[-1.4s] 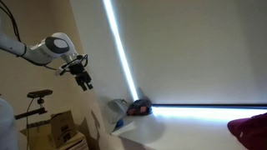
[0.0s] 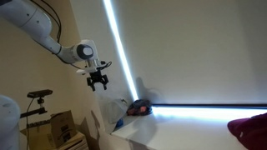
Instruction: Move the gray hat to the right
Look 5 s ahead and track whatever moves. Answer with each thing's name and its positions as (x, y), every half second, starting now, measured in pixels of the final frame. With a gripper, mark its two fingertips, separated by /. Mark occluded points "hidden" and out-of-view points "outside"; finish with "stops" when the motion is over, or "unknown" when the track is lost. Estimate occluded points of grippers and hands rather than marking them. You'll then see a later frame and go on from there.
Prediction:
gray baseball cap: (116, 111) (116, 111) (116, 111) (116, 111) (116, 111) (116, 111) (116, 111) (116, 111) (115, 114) (116, 108) (119, 82)
black robot gripper: (94, 91)/(106, 89) (96, 91)/(107, 90) (98, 91)/(108, 92) (101, 92)/(110, 93) (111, 101)/(118, 102) (108, 99)/(116, 103) (109, 100)/(115, 103) (110, 100)/(114, 103) (112, 100)/(114, 101) (112, 95)/(114, 95) (114, 69)/(115, 70)

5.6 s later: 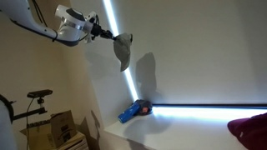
gray baseball cap: (123, 50) (138, 44) (163, 63) (170, 84) (174, 105) (183, 92) (137, 88) (157, 79) (176, 71) (185, 76) (186, 75)
black robot gripper: (116, 39)/(116, 40) (131, 31)/(132, 33) (154, 48)/(155, 47) (163, 69)/(165, 68) (169, 91)/(171, 90) (168, 75)/(170, 74) (134, 75)/(136, 75) (150, 65)/(151, 64) (165, 57)/(166, 55) (176, 62)/(178, 61) (177, 62)/(178, 61)

